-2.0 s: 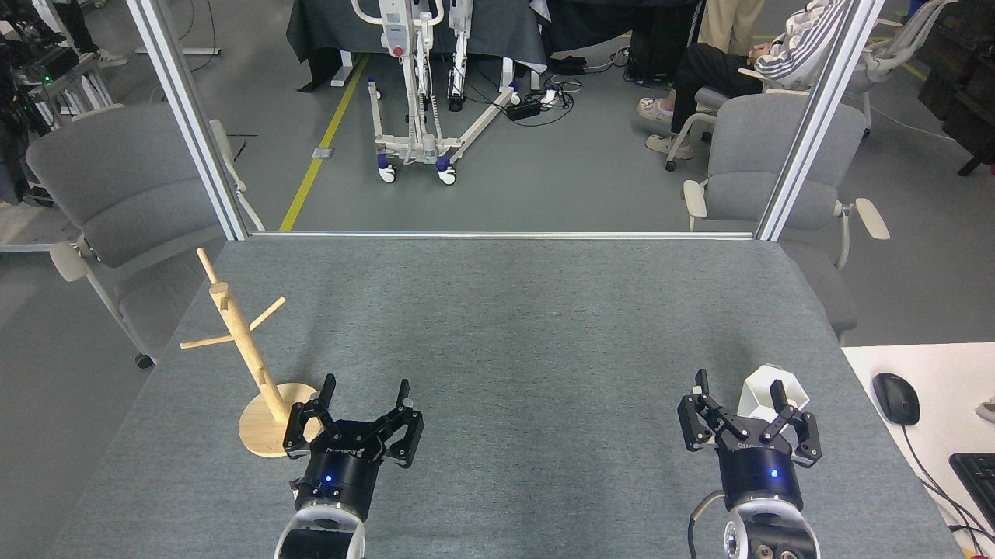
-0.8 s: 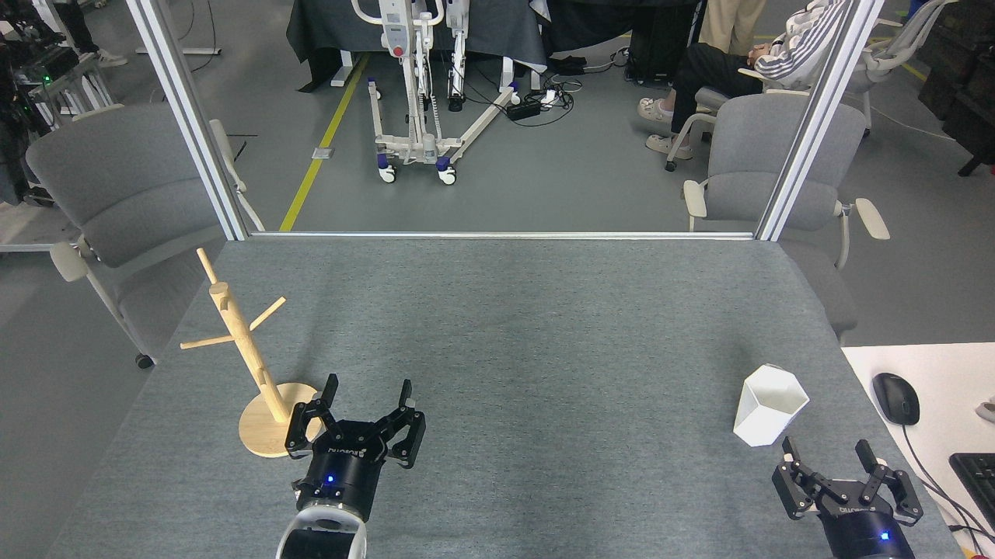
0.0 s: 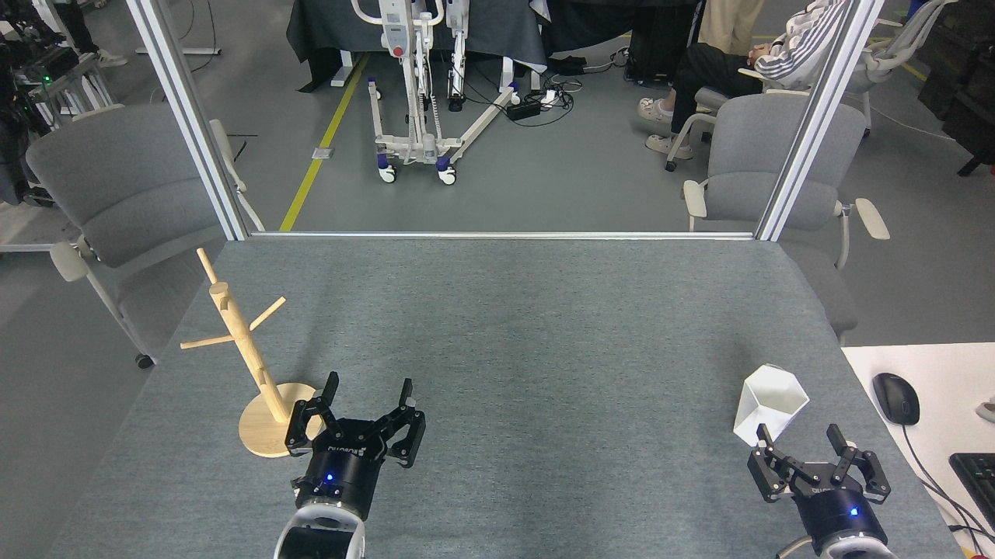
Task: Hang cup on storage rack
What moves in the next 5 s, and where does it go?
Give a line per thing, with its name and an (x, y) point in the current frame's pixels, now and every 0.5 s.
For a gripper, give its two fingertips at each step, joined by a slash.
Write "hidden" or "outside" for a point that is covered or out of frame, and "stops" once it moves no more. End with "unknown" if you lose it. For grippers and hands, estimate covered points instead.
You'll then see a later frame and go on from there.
robot's right gripper: (832, 428)/(767, 429) (821, 421)/(757, 421) (821, 417)/(757, 417) (811, 409)/(749, 409) (806, 404)/(744, 404) (810, 407)/(749, 407) (813, 409)/(751, 409) (812, 410)/(750, 409) (809, 403)/(748, 402) stops

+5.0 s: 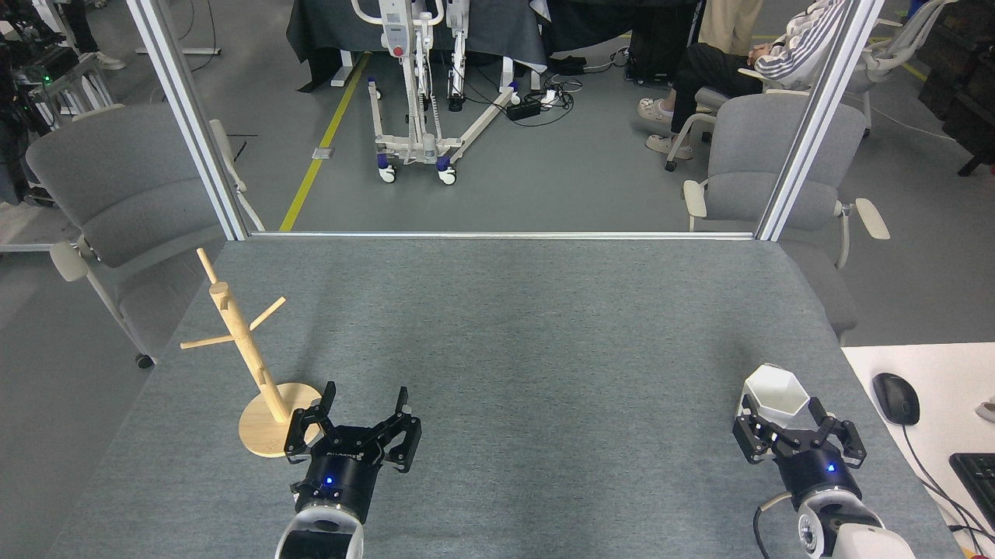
white hexagonal cup: (770, 404) (770, 404) (770, 404) (770, 404) (770, 405) (769, 405) (765, 403) (765, 374) (793, 310) (738, 269) (686, 261)
robot's left gripper: (338, 383)/(404, 388) (339, 383)/(405, 388) (338, 382)/(403, 387) (339, 384)/(404, 389) (341, 380)/(405, 385) (340, 380)/(405, 385) (340, 381)/(405, 386) (340, 379)/(405, 384) (353, 375)/(419, 384) (456, 361)/(516, 395) (499, 335)/(552, 376)
robot's right gripper: (813, 402)/(751, 401) (809, 402)/(748, 400) (808, 393)/(747, 392) (805, 395)/(744, 393) (800, 390)/(741, 388) (799, 390)/(740, 388) (770, 383)/(757, 383) (764, 361)/(764, 361) (794, 285)/(794, 285) (735, 244)/(735, 244) (687, 232)/(687, 232)

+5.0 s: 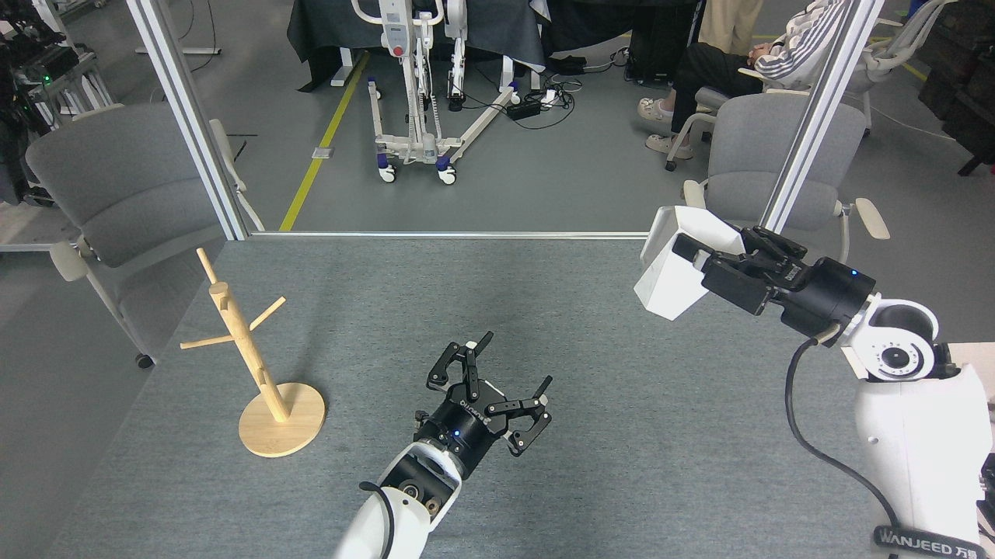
white hexagonal cup: (686, 261) (673, 284) (669, 253) (675, 227) (653, 224) (615, 243) (578, 268) (568, 270) (564, 270) (560, 270) (553, 269)
robot's left gripper: (499, 335)/(552, 376) (493, 336)/(547, 376) (495, 336)/(548, 375) (486, 340)/(540, 381) (502, 332)/(551, 382) (482, 344)/(527, 395) (486, 345)/(531, 401) (530, 317)/(572, 380) (537, 289)/(579, 351) (544, 282)/(583, 343) (539, 291)/(580, 344)
robot's right gripper: (687, 232)/(687, 232) (674, 254)/(674, 254) (659, 227)/(659, 227) (671, 196)/(671, 196) (647, 188)/(647, 188) (610, 214)/(610, 214) (568, 240)/(568, 240) (562, 240)/(562, 240) (558, 239)/(558, 239) (554, 239)/(554, 239) (548, 239)/(548, 239)

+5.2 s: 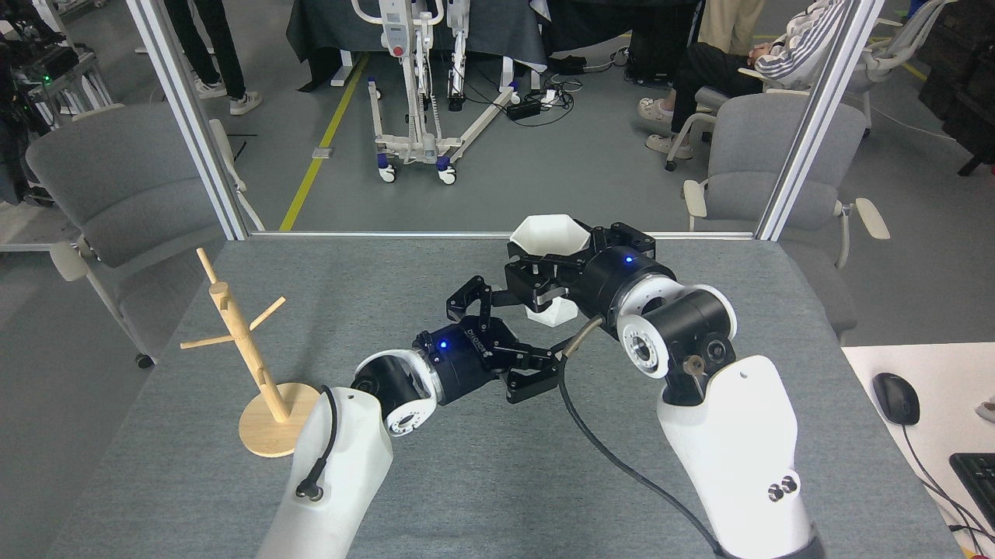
white hexagonal cup: (550, 269) (544, 270) (544, 270) (543, 271) (542, 272) (539, 270) (535, 270) (521, 291) (468, 336) (332, 366) (256, 380)
robot's left gripper: (539, 290)/(580, 340) (530, 265)/(573, 307) (556, 283)/(562, 288) (557, 288)/(557, 288) (554, 288)/(554, 288) (554, 289)/(554, 289) (553, 289)/(553, 289) (549, 296)/(549, 296) (495, 366)/(495, 366) (354, 377)/(354, 377) (288, 406)/(288, 406)
robot's right gripper: (543, 239)/(543, 239) (539, 239)/(539, 239) (540, 239)/(540, 239) (540, 240)/(540, 240) (545, 241)/(531, 246) (565, 237)/(511, 257) (570, 220)/(503, 242) (590, 159)/(517, 178) (794, 222)/(725, 211) (875, 340)/(796, 332) (854, 351)/(778, 347)

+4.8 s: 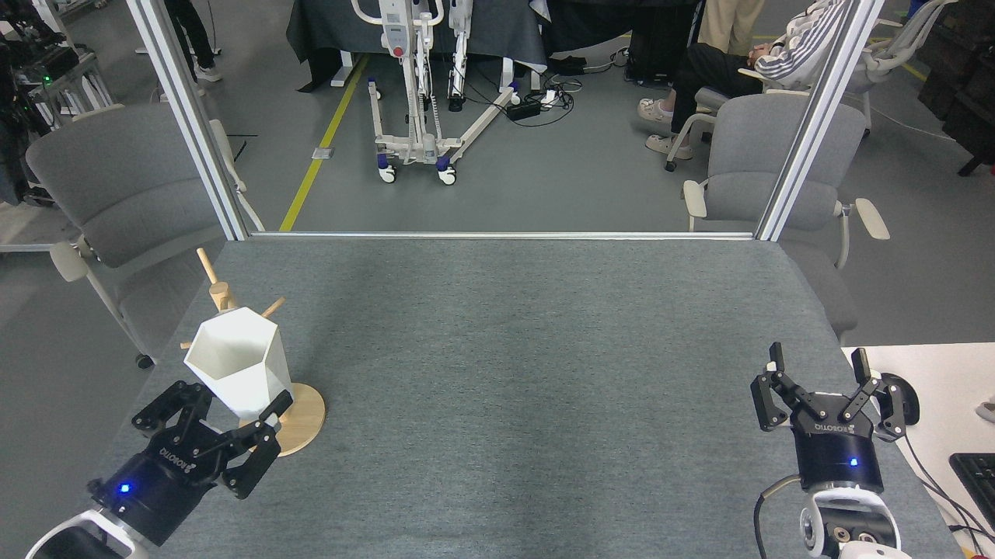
white hexagonal cup: (239, 363) (275, 399) (217, 402) (211, 398) (195, 389) (179, 385) (172, 377) (165, 371) (165, 366) (183, 363) (198, 366)
robot's left gripper: (270, 376)/(270, 376) (304, 411)/(304, 411) (248, 413)/(248, 413) (239, 408)/(239, 408) (227, 394)/(227, 394) (211, 398)/(211, 398) (203, 388)/(203, 388) (197, 382)/(197, 382) (197, 377)/(197, 377) (215, 377)/(215, 377) (224, 381)/(234, 383)
robot's right gripper: (856, 352)/(780, 347) (854, 352)/(778, 347) (827, 378)/(755, 374) (812, 393)/(744, 389) stops

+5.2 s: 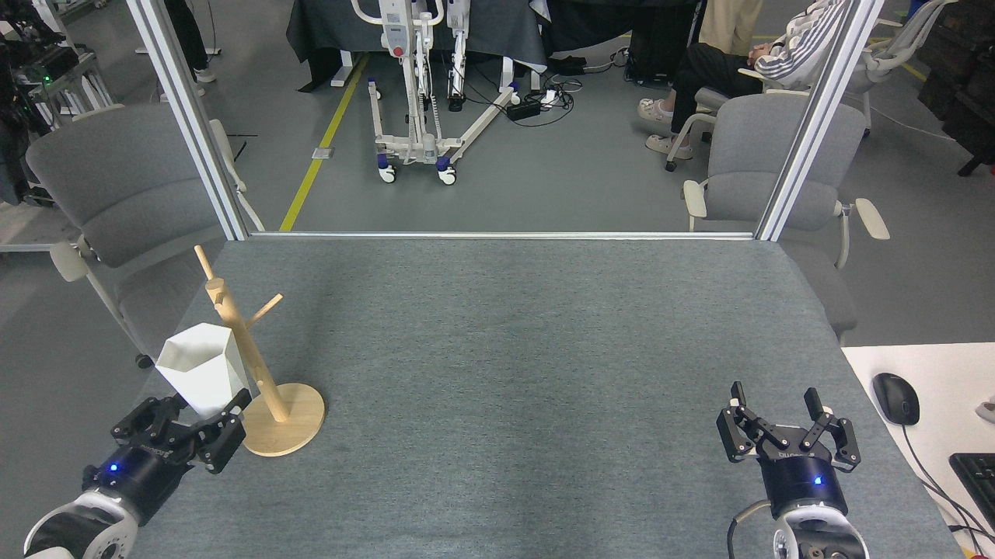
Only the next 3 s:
white hexagonal cup: (204, 368) (205, 378) (209, 378) (222, 372) (222, 380) stops
robot's left gripper: (216, 380)/(244, 388) (203, 388)/(252, 400) (205, 402)/(256, 412) (227, 429)/(275, 436) (303, 447)/(347, 453) (405, 363)/(455, 372) (394, 333)/(454, 340)
robot's right gripper: (809, 394)/(741, 389) (810, 392)/(742, 388) (811, 394)/(744, 389) (811, 391)/(744, 386) (811, 392)/(744, 387) (814, 361)/(746, 356) (793, 333)/(727, 328)

